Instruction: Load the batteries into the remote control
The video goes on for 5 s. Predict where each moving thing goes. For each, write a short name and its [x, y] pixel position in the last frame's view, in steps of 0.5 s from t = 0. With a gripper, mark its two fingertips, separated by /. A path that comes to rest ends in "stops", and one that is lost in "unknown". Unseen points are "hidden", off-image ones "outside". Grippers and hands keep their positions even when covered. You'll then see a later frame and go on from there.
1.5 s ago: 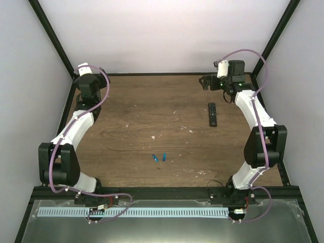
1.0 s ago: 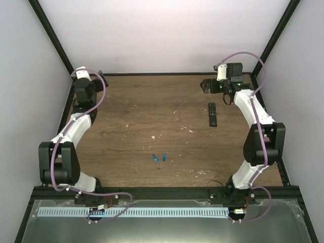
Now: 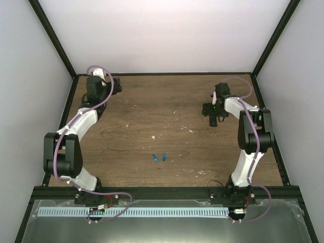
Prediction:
black remote control: [213, 114] [212, 114] [211, 114] [209, 114] [192, 109] [167, 94] [159, 90] [154, 90] [152, 88] [152, 87] [154, 90]
robot's left gripper: [103, 82]/[119, 79] [105, 82]/[120, 78] [106, 83]/[122, 79] [112, 83]/[127, 78] [128, 80]/[140, 74] [137, 78]/[148, 74] [141, 77]/[149, 74] [144, 78]/[150, 76] [146, 79]/[151, 77] [148, 79]/[149, 78] [151, 81]/[151, 81]
robot's right gripper: [203, 113]/[218, 113] [205, 117]/[217, 118] [208, 117]/[215, 117] [208, 117]/[213, 117] [190, 112]/[195, 112] [166, 98]/[171, 97] [156, 95]/[160, 93] [154, 93]/[158, 91] [151, 91]/[155, 89] [152, 91]/[156, 88] [150, 95]/[160, 87]

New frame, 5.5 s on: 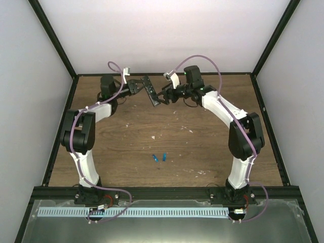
black remote control: [151, 91] [151, 91] [150, 92] [151, 93] [151, 93] [152, 94] [158, 93] [155, 98] [156, 96] [154, 96] [152, 97]
robot's left gripper: [147, 83]/[147, 82] [147, 82]/[147, 82] [147, 83]/[147, 83] [148, 83]/[148, 83] [148, 83]/[148, 84] [151, 84]/[150, 86] [136, 79]/[136, 76] [129, 79]/[137, 68] [133, 93]/[139, 79] [137, 96]/[141, 85] [139, 93]/[141, 87]
robot's right gripper: [154, 97]/[162, 90] [153, 103]/[156, 98] [154, 103]/[156, 100] [153, 104]/[154, 102] [153, 104]/[153, 103] [153, 103]/[154, 102] [158, 101]/[159, 101] [160, 102]/[160, 101] [162, 96]/[163, 95] [160, 95]/[161, 93] [159, 97]/[159, 96]

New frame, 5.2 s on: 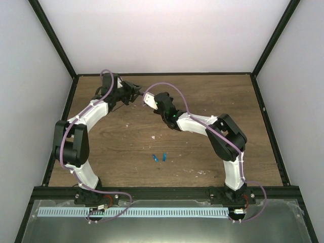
black remote control: [151, 97] [151, 96] [151, 95] [151, 94] [149, 97] [147, 101] [147, 103] [147, 103] [148, 103] [147, 101] [144, 96]
black battery cover: hidden hidden hidden hidden hidden [156, 109] [156, 109] [157, 109] [157, 109] [157, 107] [152, 116]
robot's left gripper: [139, 92]/[141, 87] [141, 92]/[142, 88] [141, 91]/[142, 90] [143, 91]/[143, 90] [136, 87]/[137, 86] [139, 92]/[139, 92] [139, 96]/[139, 96] [140, 96]/[140, 96] [140, 95]/[141, 95] [139, 93]/[140, 93] [135, 88]/[135, 88]
robot's right gripper: [159, 97]/[159, 96] [158, 96]/[158, 94] [158, 95]/[159, 93] [153, 101]/[161, 88] [155, 110]/[164, 93] [154, 116]/[161, 99] [155, 115]/[158, 107] [156, 115]/[158, 108] [157, 115]/[159, 108] [157, 112]/[159, 106] [161, 118]/[163, 110]

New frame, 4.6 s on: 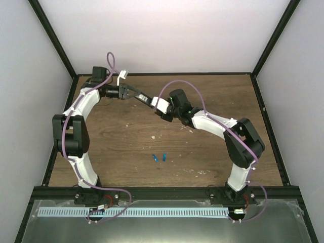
black remote control: [147, 100] [143, 95] [138, 95] [132, 97] [131, 101] [133, 103] [143, 111] [143, 116] [140, 105] [136, 96] [136, 96]
black battery cover: [157, 107] [150, 119] [148, 121] [147, 119] [147, 118] [147, 118] [149, 122] [148, 126] stops
robot's left gripper: [139, 93]/[139, 92] [132, 86]/[133, 86] [132, 86]/[132, 86] [124, 88]/[124, 87] [122, 93]/[123, 93] [127, 98]/[128, 98] [136, 105]/[137, 105] [136, 112]/[137, 111] [133, 106]/[134, 106] [128, 91]/[128, 91] [127, 91]/[128, 91]
robot's right gripper: [157, 112]/[159, 105] [163, 121]/[165, 114] [165, 119]/[169, 109] [159, 115]/[165, 104] [160, 114]/[167, 103] [162, 113]/[169, 102] [164, 113]/[171, 102] [167, 113]/[174, 101] [168, 101]/[177, 90] [173, 84]/[189, 71] [160, 117]/[169, 109]

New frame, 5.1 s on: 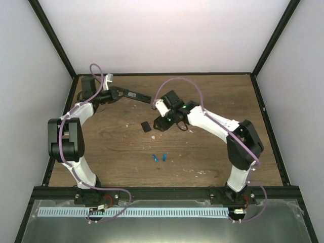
black remote control: [136, 96] [136, 98] [135, 102] [137, 110] [137, 110] [137, 110] [137, 110] [137, 110] [138, 114] [143, 122] [146, 128]
blue battery: [155, 158] [155, 158] [155, 158] hidden hidden hidden hidden hidden hidden [164, 127] [160, 131]
blue battery: [164, 157] [164, 157] [164, 157] [164, 157] [164, 157] [164, 157] [164, 157] [164, 157] [167, 156] [174, 154] [179, 153]
robot's left gripper: [127, 92]/[128, 91] [127, 94]/[128, 94] [127, 98]/[128, 98] [130, 106]/[131, 105] [128, 105]/[129, 104] [129, 106]/[130, 105] [129, 106]/[130, 105] [129, 106]/[130, 105] [130, 109]/[131, 108] [134, 117]/[135, 116] [138, 121]/[138, 120]
robot's right gripper: [156, 125]/[164, 118] [154, 143]/[160, 137] [151, 154]/[155, 149] [155, 159]/[159, 155] [154, 159]/[158, 155] [152, 158]/[156, 155] [153, 158]/[155, 155] [153, 157]/[154, 156] [161, 152]/[161, 152] [163, 123]/[163, 123] [157, 128]/[157, 127]

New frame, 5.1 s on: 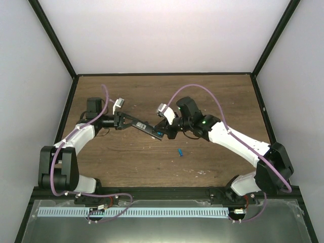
black remote control: [147, 129] [147, 130] [147, 130] [147, 130] [149, 131] [152, 135] stops
blue battery: [158, 133] [157, 135] [157, 135] [157, 135] [158, 136] [161, 141] stops
robot's left gripper: [138, 121]/[138, 121] [139, 122]/[139, 121] [139, 122]/[139, 122] [139, 122]/[139, 121] [140, 123]/[140, 122] [143, 126]/[143, 125] stops
robot's right gripper: [155, 128]/[156, 128] [155, 132]/[155, 132] [156, 135]/[157, 134] [158, 136]/[159, 131] [156, 128]/[164, 115] [154, 130]/[162, 122] [155, 138]/[160, 134] [155, 138]/[158, 136] [156, 139]/[158, 137] stops

